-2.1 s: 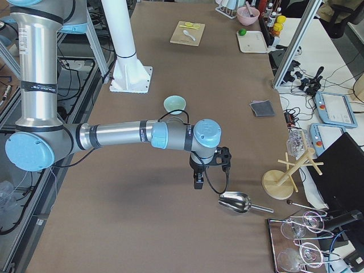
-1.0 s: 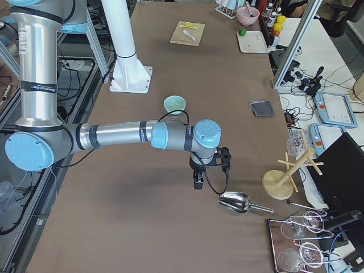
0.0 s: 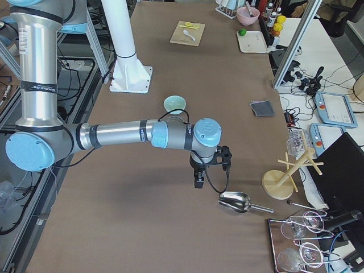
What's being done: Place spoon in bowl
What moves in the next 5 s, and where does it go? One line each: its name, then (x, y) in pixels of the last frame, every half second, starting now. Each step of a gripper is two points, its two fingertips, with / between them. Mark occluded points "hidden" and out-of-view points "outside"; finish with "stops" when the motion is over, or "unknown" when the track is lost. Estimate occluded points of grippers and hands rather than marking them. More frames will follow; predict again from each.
robot's left gripper: outside outside outside outside outside outside (217, 8)/(212, 14) (214, 16)/(209, 20) (210, 22)/(205, 26) stops
robot's right gripper: (196, 164)/(197, 184) (197, 164)/(197, 183) (197, 163)/(197, 183) (197, 163)/(197, 183) (201, 159)/(204, 178) (204, 138)/(206, 157) (199, 120)/(202, 137) (194, 107)/(195, 122) (185, 105)/(184, 118) (177, 104)/(177, 117) (174, 109)/(174, 118)

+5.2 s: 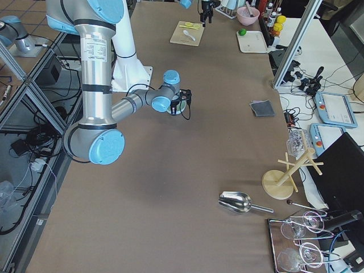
light green bowl: (175, 105) (181, 93) (186, 84) (193, 77) (197, 73) (198, 74) stops
robot's left gripper: (210, 23)/(204, 26) (210, 23)/(204, 27) (210, 23)/(204, 27) (204, 29)/(197, 31) (199, 30)/(192, 33) (198, 31)/(191, 34) (197, 31)/(190, 34) (196, 32)/(189, 35) (194, 33)/(188, 35) stops
robot's right gripper: (174, 110)/(174, 116) (179, 104)/(179, 104) (186, 89)/(186, 90) (192, 82)/(192, 82) (198, 79)/(198, 80) (198, 82)/(198, 82) (196, 83)/(196, 84) (199, 73)/(197, 82) (205, 70)/(202, 81) (209, 71)/(206, 83) (210, 73)/(207, 84)

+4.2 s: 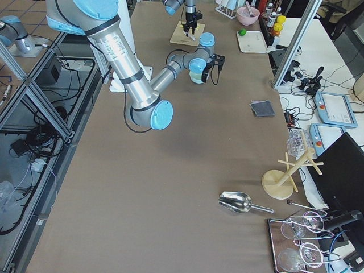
white spoon: (189, 35) (189, 35) (188, 35) (191, 36) (195, 39) (200, 41) (204, 52) (207, 67) (205, 70) (204, 73) (204, 75)
robot's left gripper: (193, 34)/(187, 36) (192, 35)/(188, 37) (192, 35)/(188, 37) (191, 36)/(190, 36) (192, 35)/(192, 36) (203, 38)/(203, 39) (208, 58)/(208, 58) (211, 70)/(211, 70) (206, 72)/(206, 73) (210, 66)/(209, 68) (221, 44)/(218, 48)
robot's right gripper: (208, 71)/(205, 82) (209, 72)/(207, 83) (210, 73)/(207, 85) (212, 74)/(209, 86) (210, 89)/(210, 102) (215, 106)/(216, 121) (218, 122)/(219, 137) (214, 130)/(216, 146) (213, 131)/(215, 146) (213, 132)/(214, 147) (211, 138)/(211, 155)

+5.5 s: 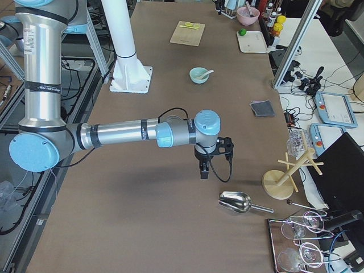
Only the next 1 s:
robot's left gripper: (224, 11)/(220, 16) outside outside
robot's right gripper: (203, 156)/(204, 174) (194, 173)/(196, 194) (190, 177)/(192, 198)

